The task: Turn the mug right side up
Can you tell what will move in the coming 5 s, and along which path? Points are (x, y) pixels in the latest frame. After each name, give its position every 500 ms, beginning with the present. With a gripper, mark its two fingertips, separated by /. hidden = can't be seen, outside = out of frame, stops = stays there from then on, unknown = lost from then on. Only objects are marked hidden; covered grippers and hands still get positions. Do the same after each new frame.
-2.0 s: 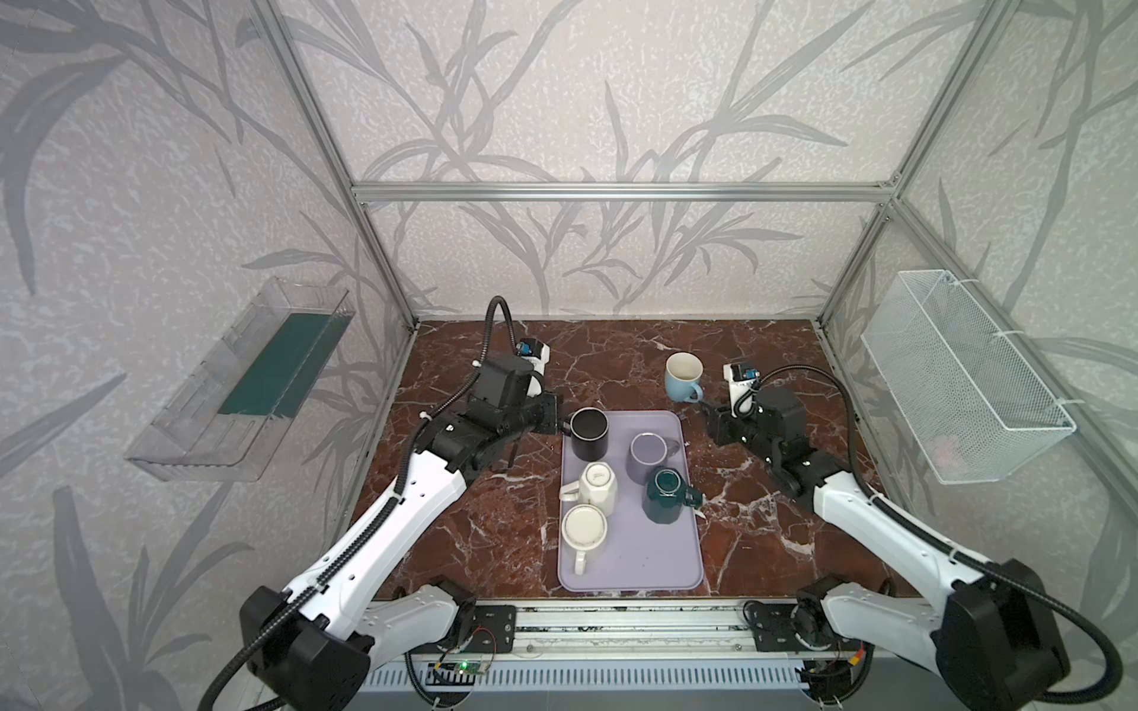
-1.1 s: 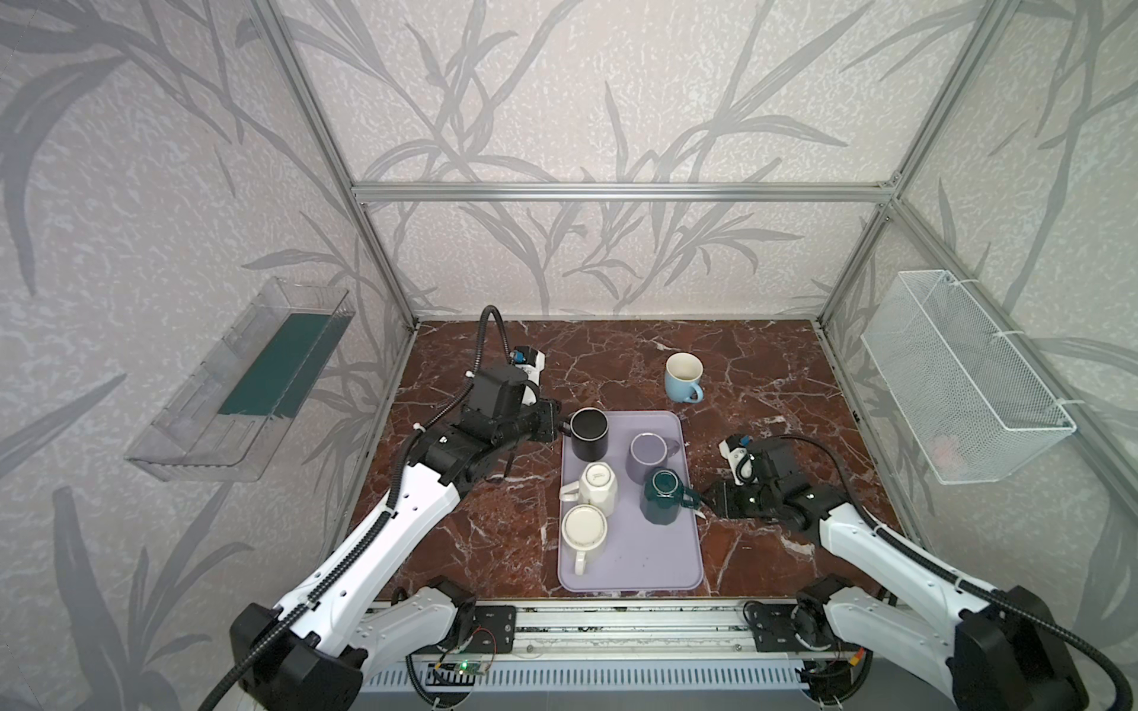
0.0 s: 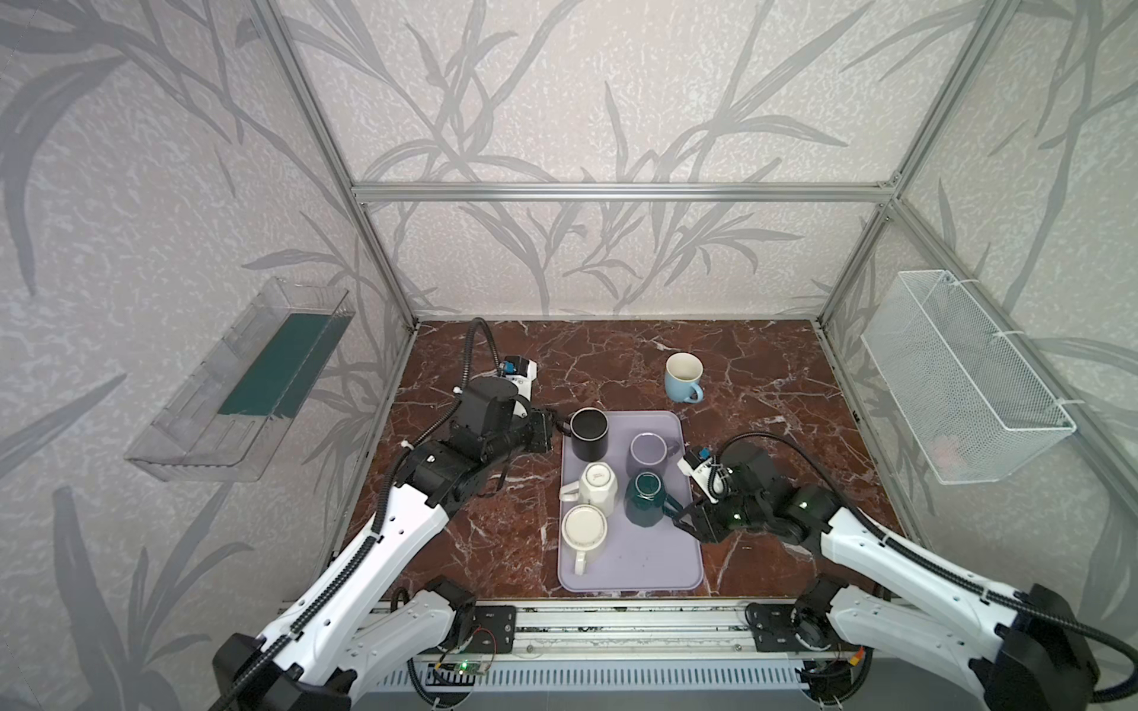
dark green mug: (647, 498) (646, 498) (644, 496) (642, 489) (640, 483) (640, 482) (644, 476) (656, 435) (663, 411) (659, 393) (662, 373)
robot's left gripper: (548, 413)/(558, 413) (548, 413)/(558, 414) (548, 413)/(558, 414) (546, 414)/(556, 415) (545, 415)/(556, 415) (544, 417)/(554, 418) (541, 417)/(551, 418) (541, 417)/(551, 418) (563, 412)/(572, 411) (583, 416)/(591, 416) (622, 415)/(630, 417)
robot's right gripper: (675, 522)/(687, 512) (665, 511)/(679, 499) (661, 511)/(671, 501) (659, 506)/(664, 501) (659, 508)/(666, 501) (656, 503)/(664, 497) (654, 499)/(658, 496) (661, 460)/(665, 459) (655, 422)/(656, 422) (649, 400)/(649, 401) (651, 372)/(652, 373)

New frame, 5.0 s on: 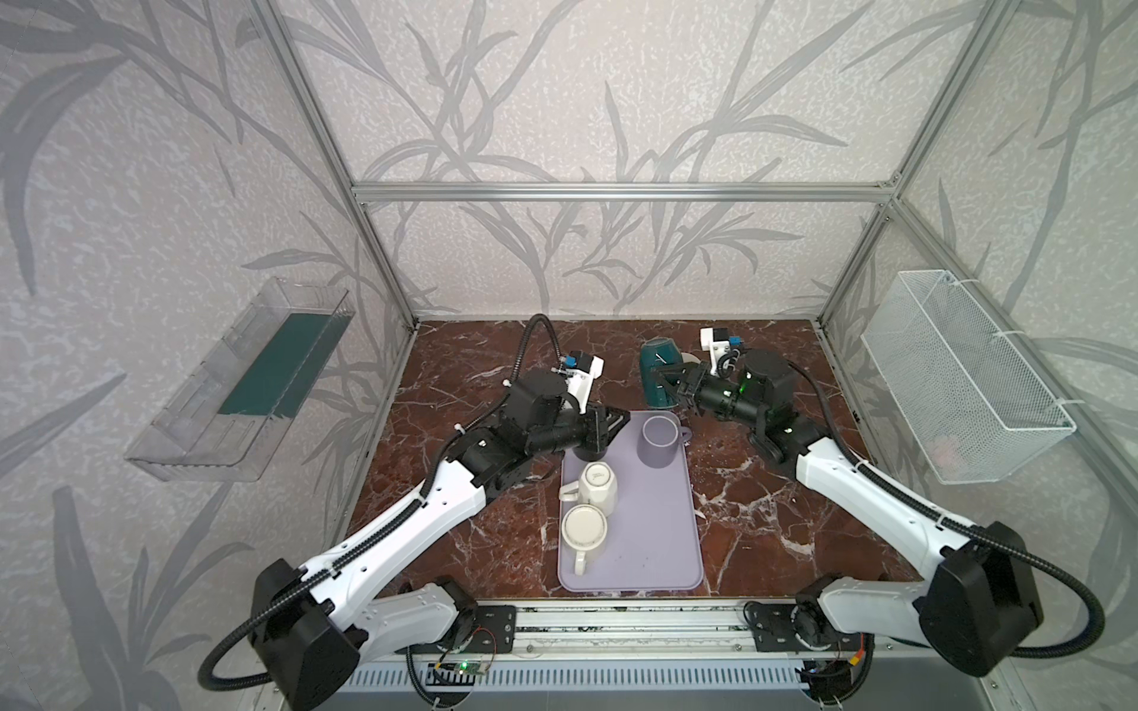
dark green mug: (662, 373) (656, 370) (651, 364) (648, 363) (644, 363) (638, 364) (625, 370) (607, 369) (609, 349) (613, 332) (612, 331)
robot's left gripper: (622, 415)/(630, 417) (650, 403)/(658, 406) (657, 395)/(664, 398) (642, 384)/(651, 388) (647, 391)/(655, 395) (654, 391)/(656, 392) (650, 391)/(652, 392) (631, 390)/(632, 390) (632, 344)/(633, 343) (640, 328)/(641, 328) (638, 328)/(639, 328)
robot's right gripper: (651, 372)/(652, 373) (647, 367)/(647, 368) (644, 363)/(644, 364) (641, 363)/(641, 364) (640, 362)/(640, 363) (637, 364)/(637, 365) (636, 361)/(637, 367) (664, 367)/(669, 368) (652, 414)/(663, 404) (636, 389)/(648, 383) (635, 371)/(640, 373)

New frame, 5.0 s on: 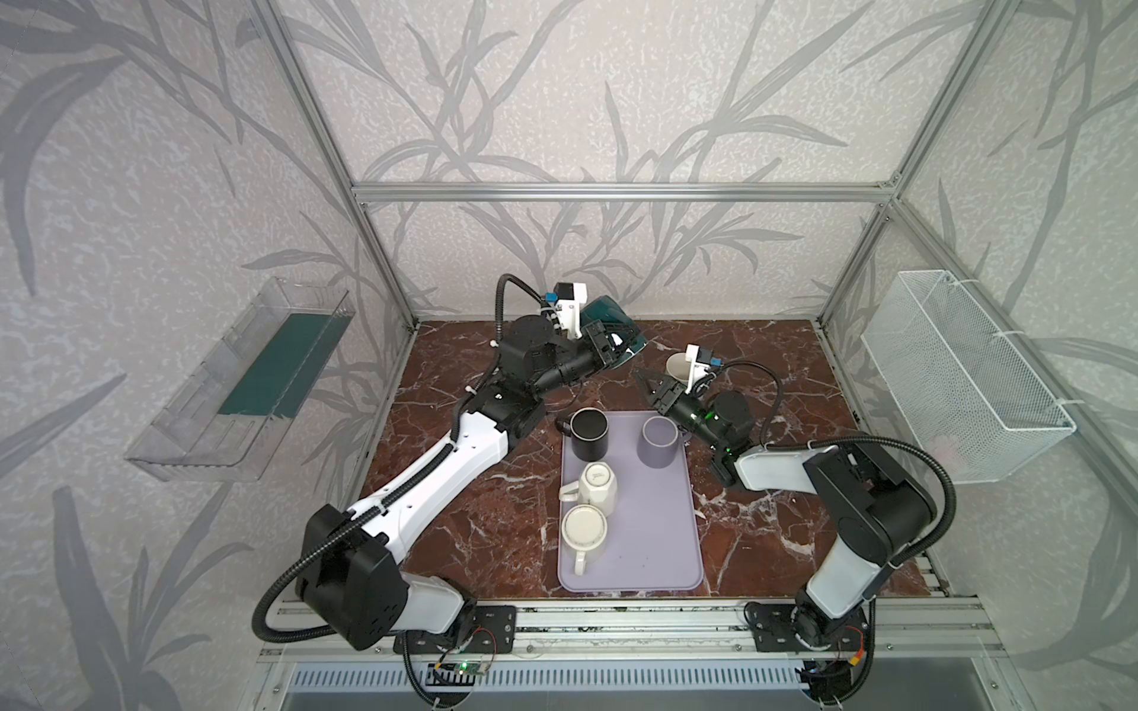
dark green mug: (612, 331) (612, 329) (612, 326) (613, 323) (618, 327) (613, 335) (609, 339) (618, 347) (627, 375) (628, 391) (629, 394)
robot's left gripper: (638, 328)/(639, 328) (636, 326)/(637, 325) (637, 321)/(638, 321) (637, 320)/(637, 320) (629, 321)/(631, 319) (577, 328)/(587, 325) (555, 357)/(569, 362) (558, 371)/(573, 385) (581, 374)/(592, 393) (608, 383)/(615, 404) (618, 395)/(620, 402)
robot's right gripper: (635, 371)/(640, 373) (630, 357)/(632, 358) (616, 350)/(618, 352) (618, 338)/(618, 339) (628, 341)/(629, 341) (630, 353)/(630, 354) (629, 333)/(630, 333) (639, 340)/(640, 339) (647, 371)/(648, 370) (645, 385)/(647, 385) (642, 386)/(643, 385)

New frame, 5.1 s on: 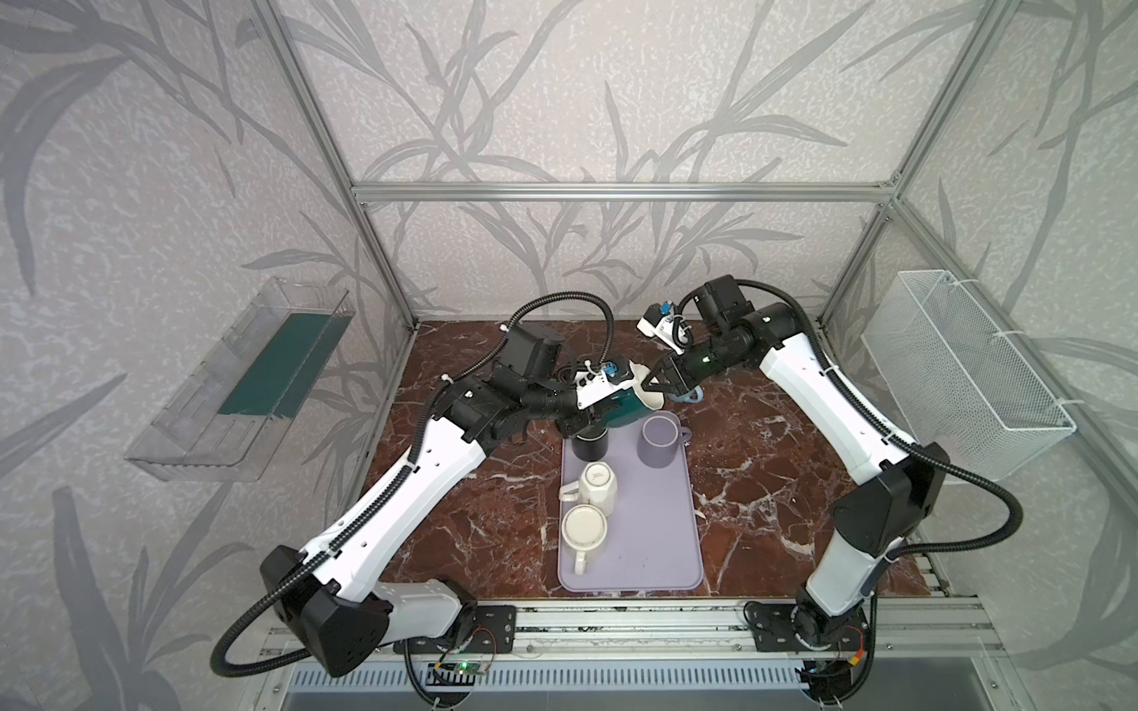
dark green mug: (629, 395) (627, 388) (614, 377) (602, 357) (577, 349) (532, 363) (526, 368) (528, 376) (527, 389) stops
robot's left gripper: (617, 397)/(619, 403) (613, 388)/(616, 394) (603, 375)/(606, 380) (592, 357)/(596, 361) (567, 351)/(572, 354) (523, 366)/(529, 367) (518, 370)/(523, 371) (522, 385)/(527, 385) (522, 397)/(527, 397) stops
robot's right gripper: (642, 388)/(643, 387) (639, 383)/(643, 381) (646, 363)/(652, 361) (664, 361)/(670, 359) (677, 374)/(683, 372) (688, 384)/(694, 382) (663, 384)/(670, 381) (597, 364)/(604, 361) (604, 385)/(610, 382) (608, 381)/(614, 378) (614, 381)/(620, 378)

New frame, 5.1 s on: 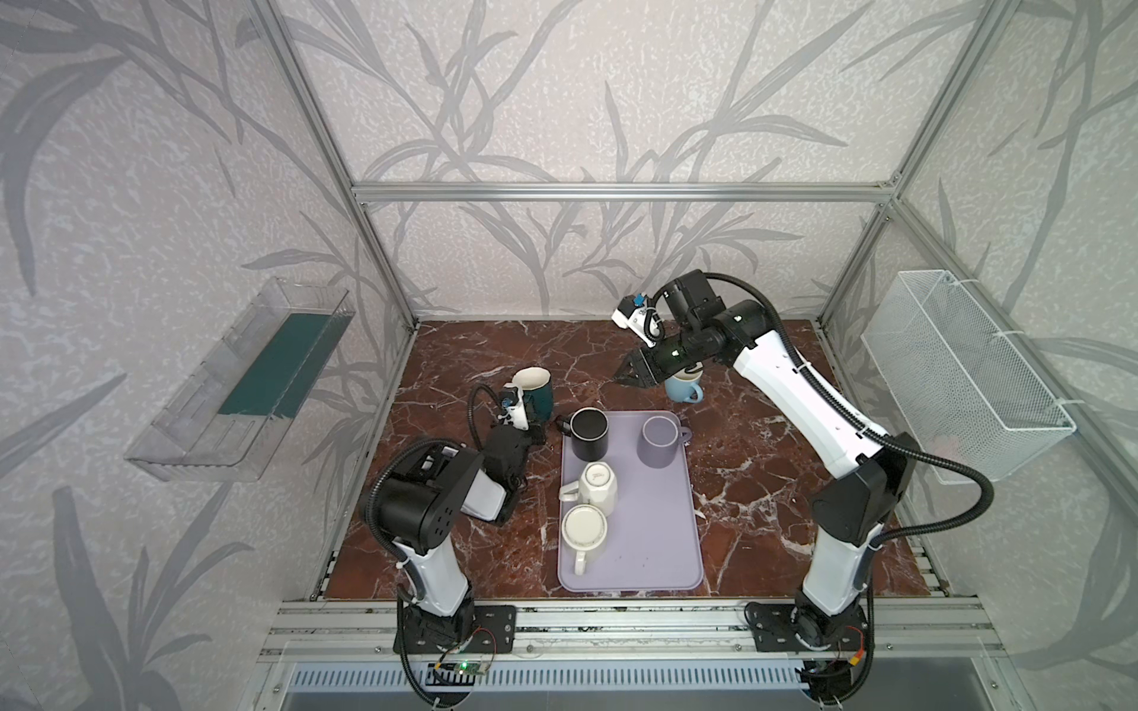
dark green mug: (532, 395) (532, 396) (533, 401) (535, 400) (535, 401) (535, 402) (535, 402) (533, 400) (527, 381) (525, 371) (524, 371)
robot's left gripper: (526, 398)/(534, 399) (523, 399)/(534, 399) (519, 401)/(532, 401) (515, 385)/(528, 385) (506, 371)/(520, 371) (509, 390)/(520, 389) (516, 393)/(526, 393) (516, 389)/(517, 389) (511, 370)/(512, 370) (505, 362)/(508, 362) (503, 362)/(510, 362)
robot's right gripper: (614, 380)/(621, 377) (615, 380)/(623, 376) (617, 384)/(625, 379) (618, 385)/(627, 380) (626, 388)/(635, 383) (636, 394)/(645, 389) (640, 395)/(649, 389) (644, 397)/(653, 392) (651, 398)/(660, 394) stops

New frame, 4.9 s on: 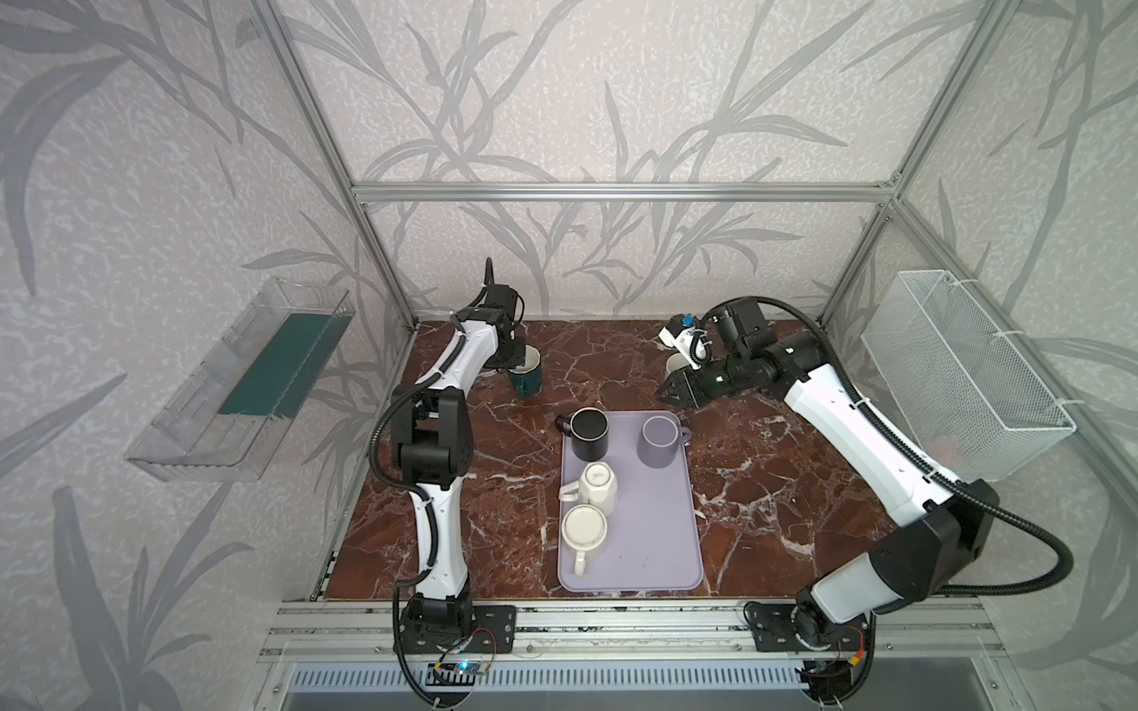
robot's left gripper: (503, 362)/(510, 362) (500, 347)/(507, 347) (495, 357)/(505, 356) (522, 401)/(532, 400) (514, 403)/(524, 402) (518, 406)/(528, 404) (522, 408)/(532, 406) (525, 408)/(536, 407) (528, 409)/(539, 408) stops
robot's right gripper: (656, 397)/(666, 392) (664, 406)/(674, 401) (680, 416)/(692, 414) (665, 412)/(674, 412) (670, 415)/(678, 415) (670, 439)/(679, 440) (684, 426)/(694, 427) (683, 418)/(693, 419) (682, 424)/(691, 424) (678, 459)/(687, 457) (663, 475)/(673, 468)

